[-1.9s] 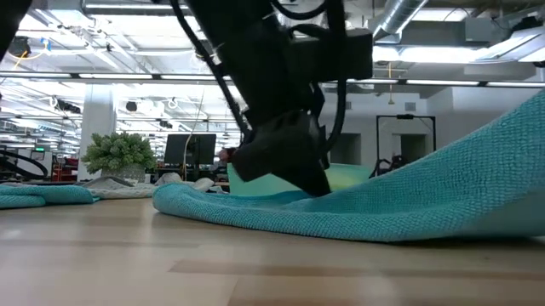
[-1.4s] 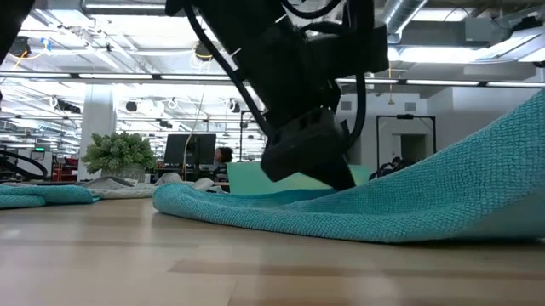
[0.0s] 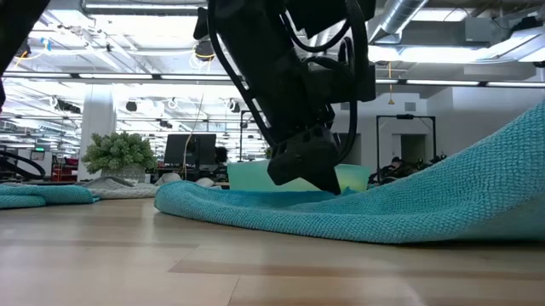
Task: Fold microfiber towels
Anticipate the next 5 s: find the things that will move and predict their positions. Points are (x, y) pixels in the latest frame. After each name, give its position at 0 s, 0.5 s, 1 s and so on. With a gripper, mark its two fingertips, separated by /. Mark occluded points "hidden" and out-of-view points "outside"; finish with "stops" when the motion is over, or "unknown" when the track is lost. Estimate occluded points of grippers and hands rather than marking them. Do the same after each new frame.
teal microfiber towel: (400, 197) (400, 198) (400, 199) (400, 199) (400, 200) (400, 200) (400, 200) (402, 198) (379, 156) (356, 114) (329, 89)
robot's left gripper: (334, 181)/(336, 191) (345, 152)/(349, 155) (348, 164)/(353, 165) (349, 192)/(350, 197) (366, 184)/(367, 185) (356, 190)/(357, 190) (354, 191)/(354, 193) (343, 197)/(343, 197) (310, 93)/(310, 93) outside outside

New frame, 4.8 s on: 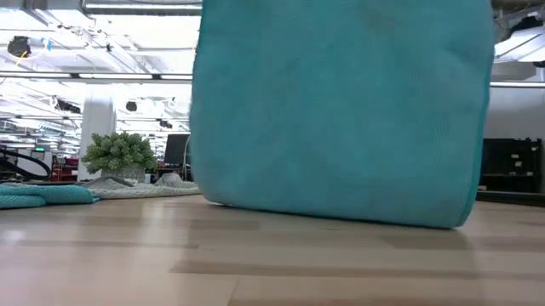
teal microfiber towel: (342, 89) (308, 89) (307, 59) (319, 70) (331, 81) (322, 114) (300, 120) (311, 164) (322, 184) (324, 189) (325, 194)
robot's left gripper: outside outside outside outside (164, 20)/(164, 20) outside outside (103, 84)/(103, 84) (150, 139)/(150, 139) (165, 143)/(165, 143) (171, 142)/(171, 142)
robot's right gripper: outside outside outside (397, 25)/(397, 25) outside outside outside outside (440, 145)/(440, 144) (437, 148)/(437, 148) (432, 147)/(430, 146)

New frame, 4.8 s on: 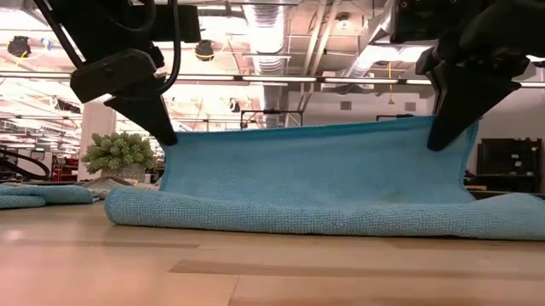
teal microfiber towel: (324, 190) (328, 201) (330, 207) (330, 207) (330, 208) (330, 209) (332, 210) (332, 203) (329, 182) (322, 184) (330, 191)
robot's left gripper: (170, 143)/(170, 143) (179, 138)/(179, 142) (194, 131)/(194, 143) (140, 4)/outside (143, 106)/(113, 116) (157, 194)/(133, 225) (156, 203)/(132, 233) (147, 229)/(146, 230) (177, 144)/(177, 144) (213, 142)/(213, 143) (227, 173)/(227, 173)
robot's right gripper: (435, 148)/(435, 148) (424, 149)/(423, 147) (438, 152)/(438, 143) (513, 53)/(483, 63) (526, 159)/(491, 144) (530, 224)/(496, 198) (541, 258)/(502, 228) (538, 258)/(526, 250) (508, 160)/(507, 160) (423, 152)/(423, 150) (431, 170)/(431, 168)

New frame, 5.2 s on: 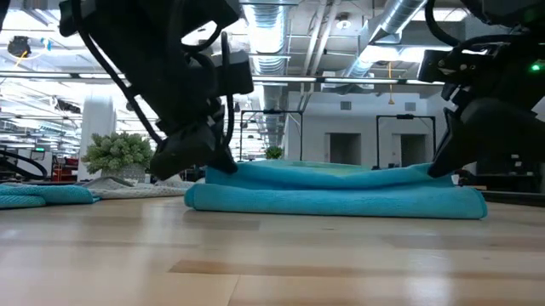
teal microfiber towel: (334, 193) (338, 198) (340, 199) (341, 200) (342, 201) (342, 201) (342, 201) (342, 201) (346, 195) (349, 189) (315, 178)
robot's left gripper: (233, 169)/(233, 170) (243, 159)/(245, 174) (249, 98)/(255, 107) (246, 129)/(252, 130) (240, 155)/(245, 155) (298, 104)/(302, 99) (274, 151)/(277, 149) (249, 182)/(251, 182) (250, 218)/(253, 220) (256, 216)/(259, 217) (257, 215)/(261, 215)
robot's right gripper: (432, 174)/(432, 172) (426, 181)/(427, 174) (431, 159)/(435, 149) (399, 175)/(405, 167) (407, 192)/(413, 184) (436, 146)/(457, 151) (438, 179)/(470, 183) (439, 220)/(470, 219) (448, 210)/(449, 210) (396, 147)/(397, 149) (317, 117)/(319, 119)

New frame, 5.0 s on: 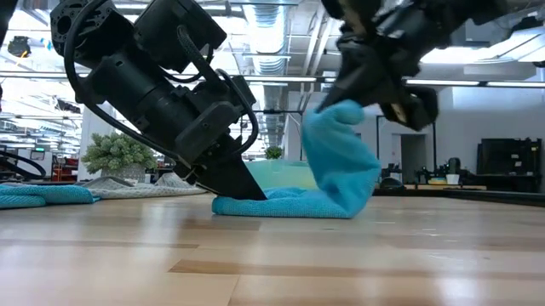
teal microfiber towel: (315, 178) (300, 186) (293, 190) (289, 192) (287, 193) stops
robot's left gripper: (257, 215)/(261, 215) (263, 210)/(266, 210) (264, 209)/(268, 209) (264, 209)/(268, 208) (265, 208)/(268, 208) (245, 202)/(248, 201) (224, 72)/(228, 63) (277, 121)/(284, 117) (237, 184)/(243, 185) (230, 183)/(236, 184) (249, 135)/(257, 135)
robot's right gripper: (317, 117)/(319, 119) (276, 156)/(280, 159) (262, 150)/(271, 159) (264, 79)/(286, 111) (308, 149)/(326, 157) (305, 196)/(320, 200) (302, 196)/(317, 199) (303, 197)/(317, 199) (309, 120)/(323, 125) (305, 202)/(320, 203) (303, 175)/(318, 177)

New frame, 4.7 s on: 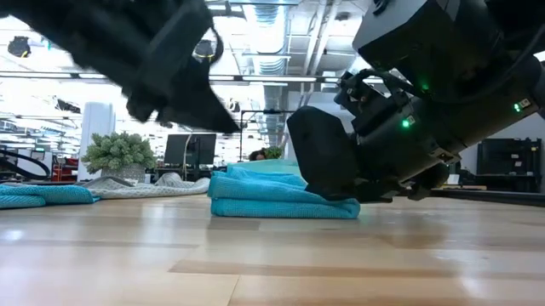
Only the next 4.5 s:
teal microfiber towel: (283, 196) (284, 196) (284, 201) (287, 202) (290, 201) (292, 201) (291, 200) (290, 200) (307, 201) (302, 201)
robot's left gripper: (235, 133)/(241, 131) (251, 169)/(259, 171) (248, 190)/(255, 193) (249, 195)/(256, 198) (249, 197)/(256, 200) (254, 138)/(257, 138) (167, 109)/(162, 104) (132, 114)/(126, 109) (121, 119)/(114, 115) (124, 116)/(119, 110)
robot's right gripper: (305, 203)/(320, 205) (305, 147)/(319, 151) (294, 197)/(309, 198) (306, 137)/(321, 138) (318, 196)/(331, 193) (309, 53)/(311, 64) (255, 123)/(253, 130) (249, 216)/(250, 216) (276, 148)/(276, 156) (282, 214)/(286, 215)

